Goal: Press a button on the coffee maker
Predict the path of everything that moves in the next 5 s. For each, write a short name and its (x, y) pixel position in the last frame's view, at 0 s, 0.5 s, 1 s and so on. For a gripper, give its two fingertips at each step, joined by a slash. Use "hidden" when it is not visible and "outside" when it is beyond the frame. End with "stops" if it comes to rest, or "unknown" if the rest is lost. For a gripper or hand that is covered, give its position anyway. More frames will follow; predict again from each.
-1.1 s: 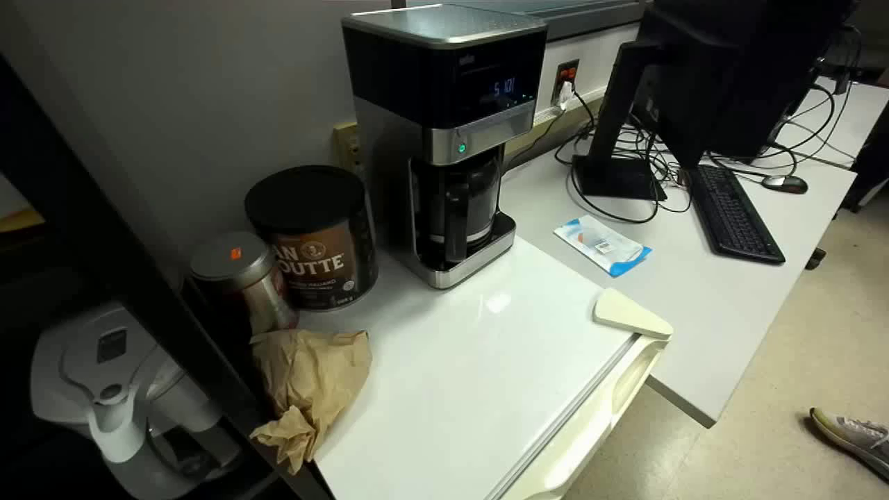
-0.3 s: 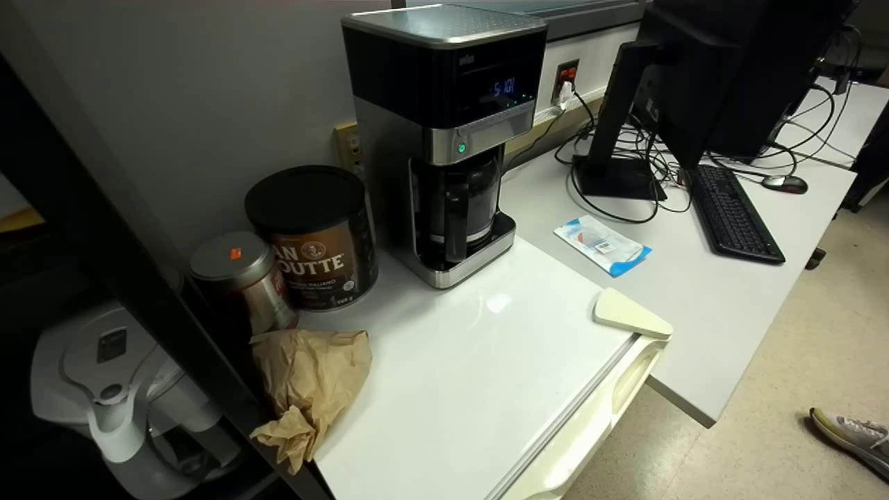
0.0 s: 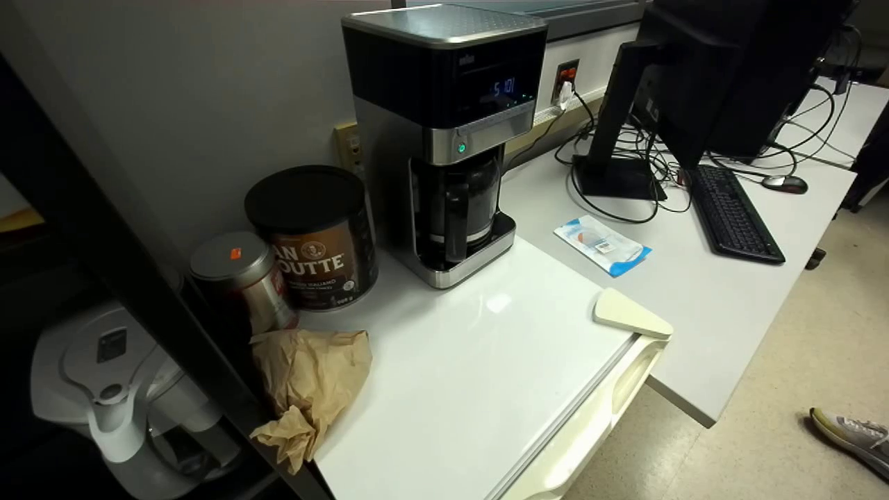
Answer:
gripper: outside outside (879, 1)/outside (783, 28)/(818, 101) (718, 55)/(740, 103) (677, 81)/(680, 89) (643, 96)/(643, 97) (616, 109)/(617, 111) (585, 111)/(585, 113) (547, 111)/(547, 113) (528, 111)/(529, 113)

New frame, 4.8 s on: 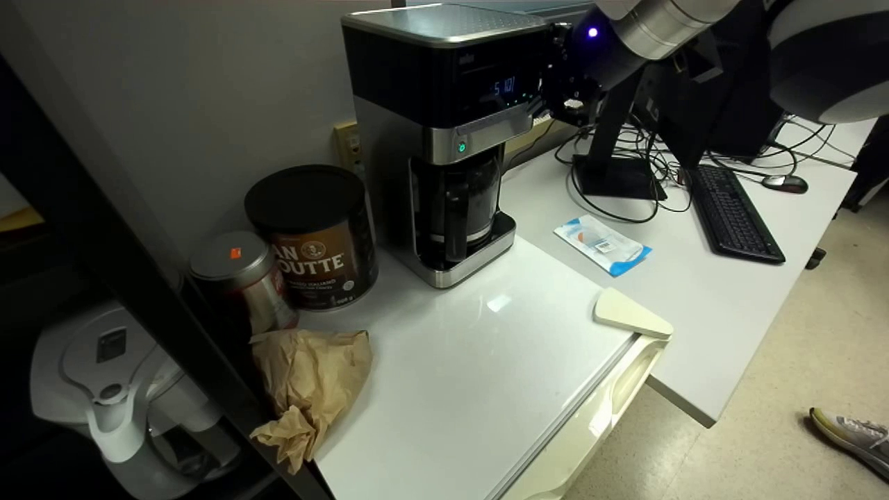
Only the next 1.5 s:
gripper: (531, 112)/(531, 113) (527, 110)/(527, 111) (523, 127)/(524, 129) (543, 139)/(544, 140)

